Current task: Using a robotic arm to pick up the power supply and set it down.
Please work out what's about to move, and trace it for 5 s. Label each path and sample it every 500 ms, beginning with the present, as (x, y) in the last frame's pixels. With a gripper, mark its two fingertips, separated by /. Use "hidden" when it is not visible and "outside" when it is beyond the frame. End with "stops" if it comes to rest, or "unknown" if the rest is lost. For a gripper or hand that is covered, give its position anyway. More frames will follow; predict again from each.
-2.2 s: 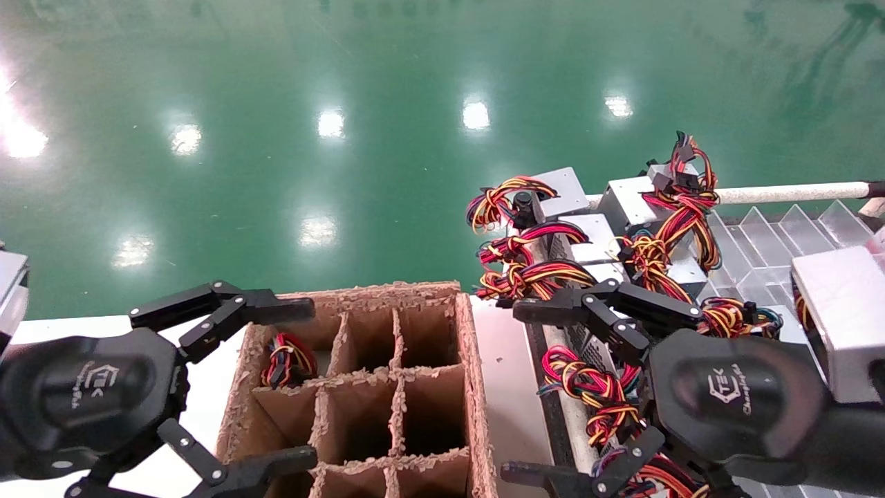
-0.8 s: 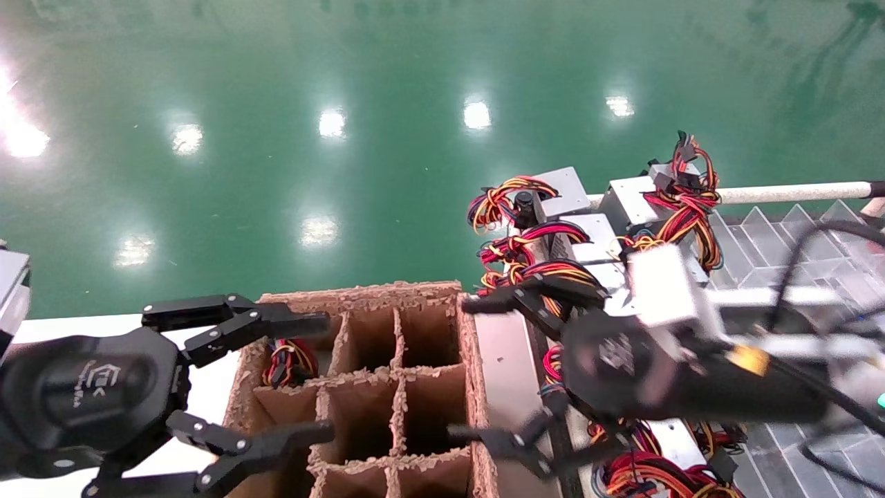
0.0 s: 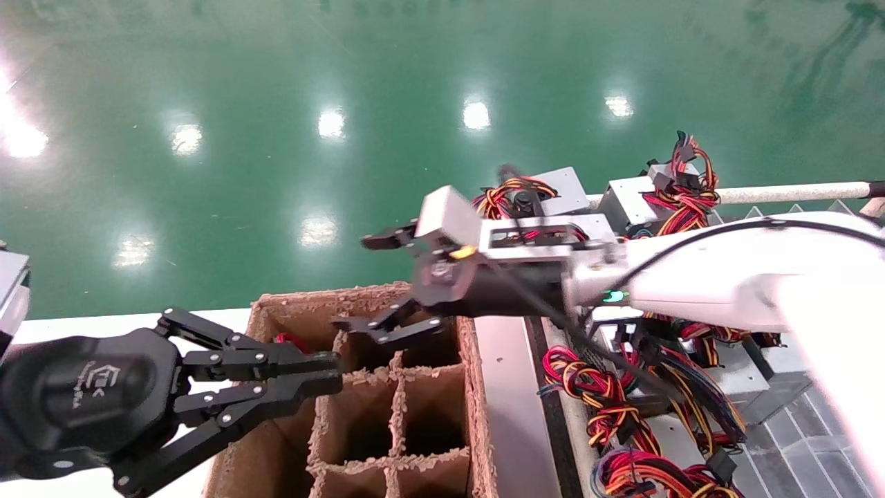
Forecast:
silver power supply with colored cables: (292, 371) (292, 371) (292, 371) (292, 371) (291, 370) (293, 365) (297, 340) (300, 277) (337, 182) (516, 107) (730, 119)
robot's right gripper: (365, 341)/(382, 274) (310, 386)/(328, 316) (280, 418)/(302, 345) (281, 411)/(302, 346) (278, 398)/(293, 355) (282, 379)/(289, 360) (281, 309)/(287, 298) (268, 202)/(275, 192) (325, 50)/(332, 38) outside outside

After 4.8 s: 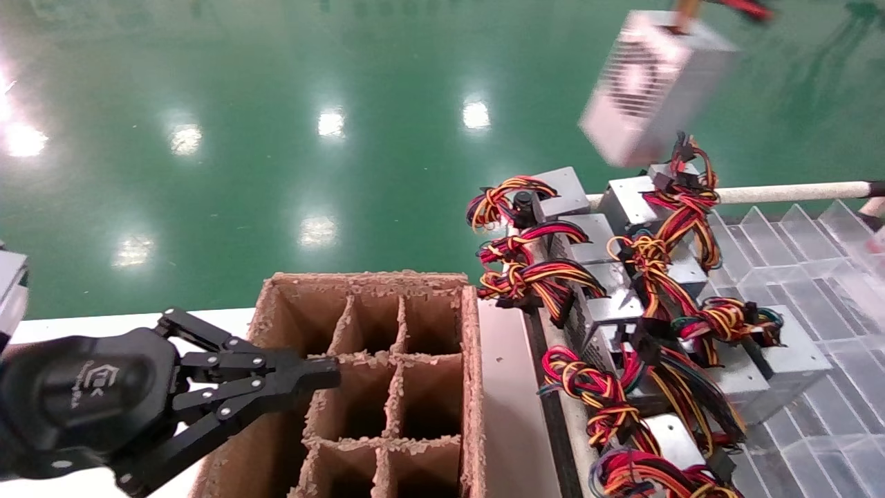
silver power supply with colored cables: (658, 80) (838, 177) (843, 260) (817, 250) (791, 241) (772, 236) (763, 237) (754, 239) (748, 240) stops
robot's right gripper: outside outside outside outside (883, 153)/outside (809, 162)/(816, 154) (794, 174)/(801, 167) (792, 176)/(799, 167) (778, 169)/(793, 149) (706, 196)/(728, 154) (621, 261)/(638, 202)

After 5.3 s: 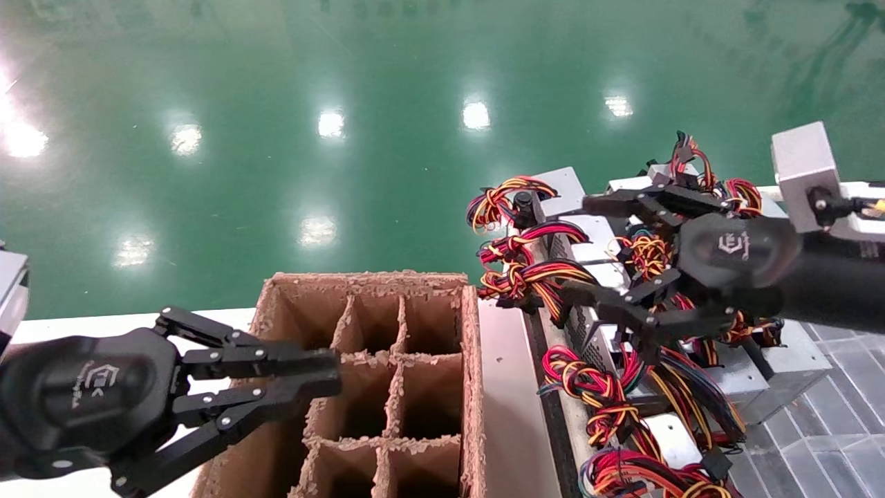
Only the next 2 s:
robot's left gripper: (341, 380)/(341, 368) (340, 399)/(338, 352) (328, 435)/(325, 326) (316, 454)/(315, 314) (314, 458)/(313, 312)
robot's right gripper: (587, 299)/(601, 231) (551, 375)/(558, 284) (537, 472)/(538, 346) (536, 487)/(537, 355) (537, 479)/(538, 350)

